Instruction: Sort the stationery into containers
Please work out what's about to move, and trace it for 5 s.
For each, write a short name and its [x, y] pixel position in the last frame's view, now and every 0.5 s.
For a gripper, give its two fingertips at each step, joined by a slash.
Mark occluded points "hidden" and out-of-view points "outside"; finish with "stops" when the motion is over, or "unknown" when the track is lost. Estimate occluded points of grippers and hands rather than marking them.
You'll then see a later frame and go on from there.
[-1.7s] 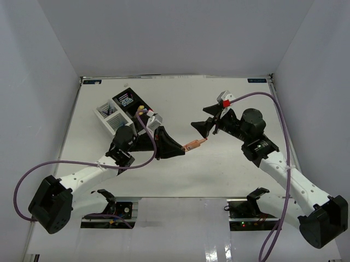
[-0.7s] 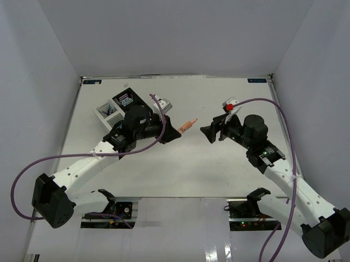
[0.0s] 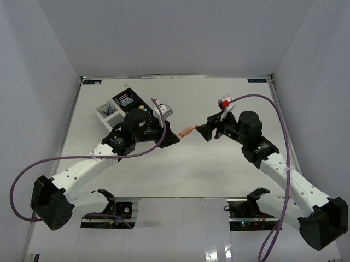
orange highlighter: [185, 132] [184, 133] [183, 135] [183, 136] [187, 140] [183, 141] [183, 147] [183, 149] [183, 149] [183, 147] [182, 144]
robot's left gripper: [179, 139]/[180, 140] [179, 140]/[180, 141] [178, 141]/[179, 142] [177, 142]/[178, 143] [181, 146]/[181, 147] [174, 144]/[175, 146] [173, 152]/[173, 154] [175, 151]/[176, 153] [175, 151]/[175, 153] [175, 149]/[175, 151] [175, 147]/[176, 148]
robot's right gripper: [196, 127]/[207, 118] [195, 126]/[206, 117] [194, 127]/[205, 118] [192, 127]/[202, 118] [191, 126]/[202, 118] [198, 137]/[206, 125] [193, 155]/[193, 143] [190, 152]/[189, 143] [189, 150]/[189, 147] [190, 148]/[190, 146] [191, 149]/[191, 145]

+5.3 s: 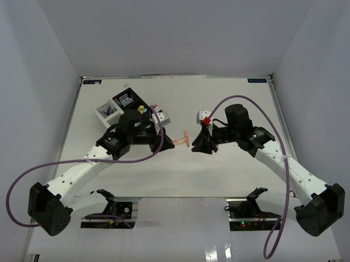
orange highlighter: [181, 141] [182, 140] [182, 140] [182, 141] [183, 140] [186, 135] [185, 137] [184, 129] [183, 127] stops
robot's left gripper: [174, 144]/[175, 146] [174, 143]/[175, 144] [176, 144]/[176, 145] [177, 144]/[177, 146] [178, 144]/[178, 146] [180, 140]/[180, 141] [181, 140]/[181, 142] [180, 131]/[180, 132] stops
robot's right gripper: [191, 150]/[191, 144] [189, 149]/[189, 144] [185, 150]/[185, 144] [184, 149]/[184, 144] [185, 148]/[185, 143] [196, 140]/[200, 129] [201, 122]/[210, 110] [193, 119]/[202, 111] [191, 115]/[200, 108] [193, 113]/[195, 112] [189, 115]/[190, 115]

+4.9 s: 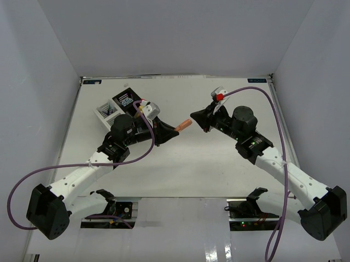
orange highlighter: [183, 126] [183, 127] [182, 127] [182, 127] [182, 136] [182, 144] [182, 148] [182, 148] [182, 148] [180, 149] [179, 150]
robot's left gripper: [178, 131]/[179, 132] [178, 131]/[179, 133] [178, 132]/[179, 133] [178, 131]/[178, 132] [178, 136]/[178, 138] [176, 147]/[176, 149] [177, 150]/[177, 152] [177, 150]/[177, 151] [177, 150]/[177, 151] [175, 152]/[175, 154] [174, 153]/[174, 155]
robot's right gripper: [190, 114]/[191, 114] [187, 115]/[187, 115] [174, 123]/[174, 123] [182, 118]/[183, 117] [197, 128]/[200, 121] [193, 151]/[194, 141] [191, 151]/[191, 143] [190, 149]/[190, 143] [188, 148]/[188, 145] [184, 150]/[184, 147] [183, 151]/[183, 148]

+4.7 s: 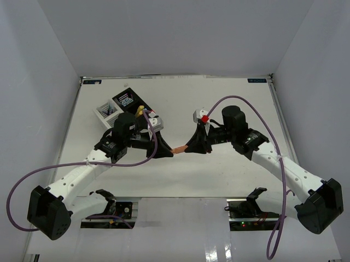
orange highlighter: [179, 150] [180, 150] [180, 150] [172, 140] [160, 127] [139, 117] [114, 111] [119, 116] [118, 116] [121, 121] [121, 124]
robot's left gripper: [174, 153]/[175, 155] [176, 151]/[176, 155] [177, 148]/[177, 155] [177, 152]/[177, 154] [175, 141]/[175, 143] [127, 110]/[130, 110] [113, 114]/[116, 114] [119, 119]/[121, 119] [118, 118]/[120, 118] [116, 119]/[120, 119] [104, 112]/[119, 111]
robot's right gripper: [183, 150]/[183, 147] [184, 151]/[184, 149] [184, 152]/[184, 149] [184, 155]/[184, 145] [196, 156]/[205, 138] [204, 150]/[217, 135] [204, 150]/[218, 135] [204, 150]/[218, 135] [204, 150]/[218, 135] [204, 150]/[218, 135] [208, 148]/[223, 134]

